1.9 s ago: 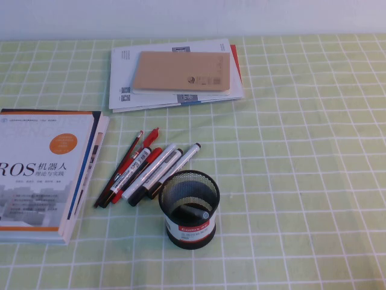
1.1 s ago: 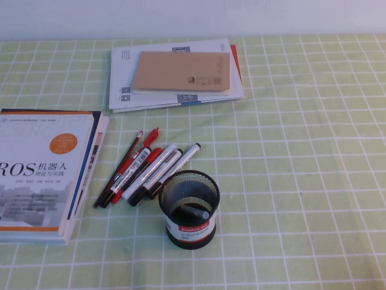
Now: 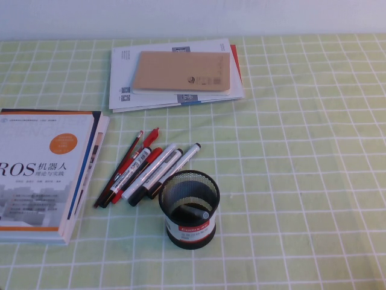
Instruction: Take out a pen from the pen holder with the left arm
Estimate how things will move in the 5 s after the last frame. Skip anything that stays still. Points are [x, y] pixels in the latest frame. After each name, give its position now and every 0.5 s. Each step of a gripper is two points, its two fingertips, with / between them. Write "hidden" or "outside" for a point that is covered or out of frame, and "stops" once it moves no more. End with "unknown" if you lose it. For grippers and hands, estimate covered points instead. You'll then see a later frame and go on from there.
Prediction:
silver pen: [192, 211] [192, 211] [192, 211] [192, 211] [192, 211] [192, 211] [192, 211] [192, 211] [192, 211] [193, 210] [191, 185]
robot's left gripper: outside [52, 144]/[52, 144] [137, 166]/[137, 166] [151, 210]/[151, 210] [176, 213]/[192, 227] [197, 211]/[223, 244] [202, 196]/[226, 224] [197, 197]/[216, 218] [204, 201]/[216, 214] [208, 202]/[213, 208] [206, 191]/[209, 194]

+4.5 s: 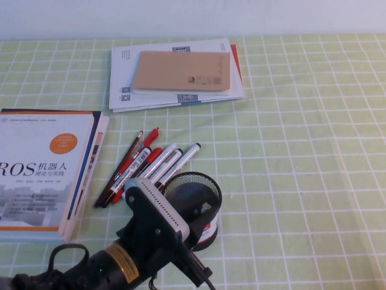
silver pen: [193, 210] [191, 185] [188, 161] [158, 154] [108, 160] [98, 164] [99, 167] [102, 170] stops
robot's left gripper: [208, 202]/[213, 208] [206, 191]/[209, 194] [193, 151]/[196, 153] [195, 112]/[197, 114] [118, 104]/[121, 106] [115, 131]/[118, 132] [117, 135]/[119, 136] [120, 140]/[128, 144] [102, 108]/[112, 112] [45, 141]/[45, 141] outside

